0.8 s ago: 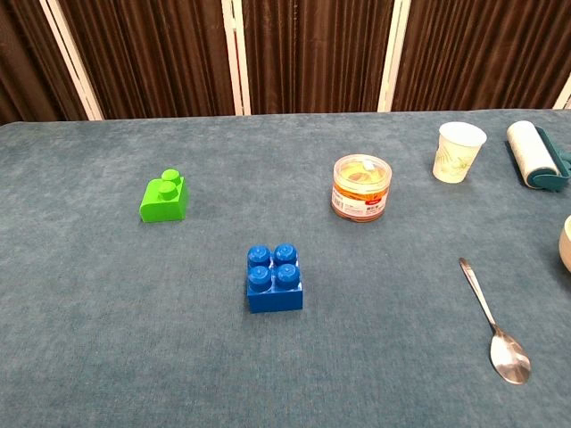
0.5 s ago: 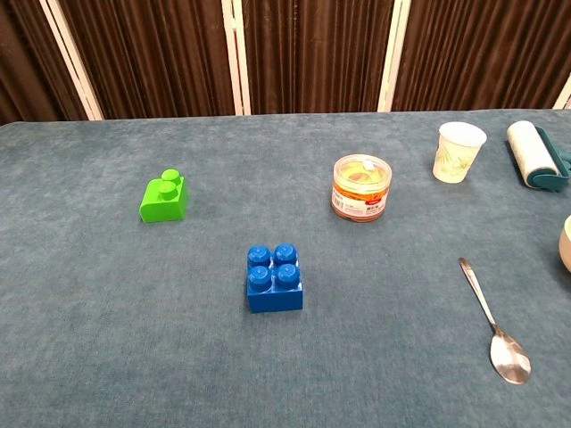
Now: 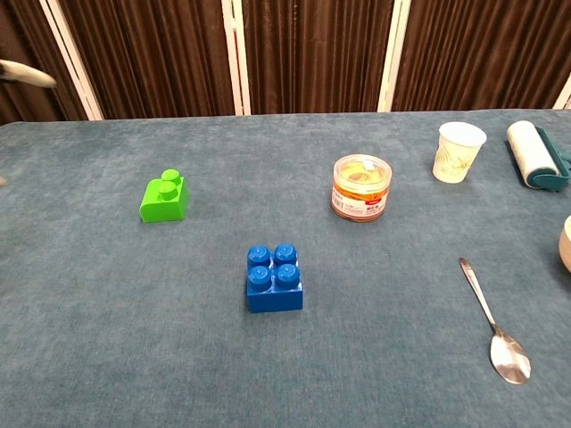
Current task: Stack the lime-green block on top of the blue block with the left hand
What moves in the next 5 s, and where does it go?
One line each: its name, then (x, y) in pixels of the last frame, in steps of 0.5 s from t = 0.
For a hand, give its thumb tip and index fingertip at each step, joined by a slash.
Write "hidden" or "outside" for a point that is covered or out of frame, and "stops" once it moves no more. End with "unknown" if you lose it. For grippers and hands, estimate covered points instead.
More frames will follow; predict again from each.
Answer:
lime-green block: (164, 197) (164, 197) (164, 197) (166, 199) (182, 196) (208, 200) (236, 239) (259, 249) (265, 253) (268, 257) (264, 258)
left robot hand: (6, 182)/(54, 84) (106, 191)/(146, 119) (149, 204)/(181, 149) (159, 211)/(182, 169) (175, 209)/(199, 168) (197, 216)/(227, 168) (229, 258)/(258, 206) (254, 269)/(281, 216) (261, 273)/(287, 221) (266, 279)/(291, 225) (247, 254)/(295, 168)

